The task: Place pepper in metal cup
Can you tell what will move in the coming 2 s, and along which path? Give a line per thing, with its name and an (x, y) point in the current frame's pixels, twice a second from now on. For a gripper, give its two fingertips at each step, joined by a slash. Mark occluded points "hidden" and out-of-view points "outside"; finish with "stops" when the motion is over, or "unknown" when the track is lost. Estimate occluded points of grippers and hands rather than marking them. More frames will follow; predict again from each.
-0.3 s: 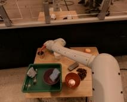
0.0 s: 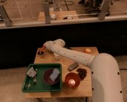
robot's right gripper: (45, 46)/(45, 45) (45, 46)/(44, 46) (44, 47)/(43, 47) (43, 47)/(43, 47) (44, 49)/(41, 47)

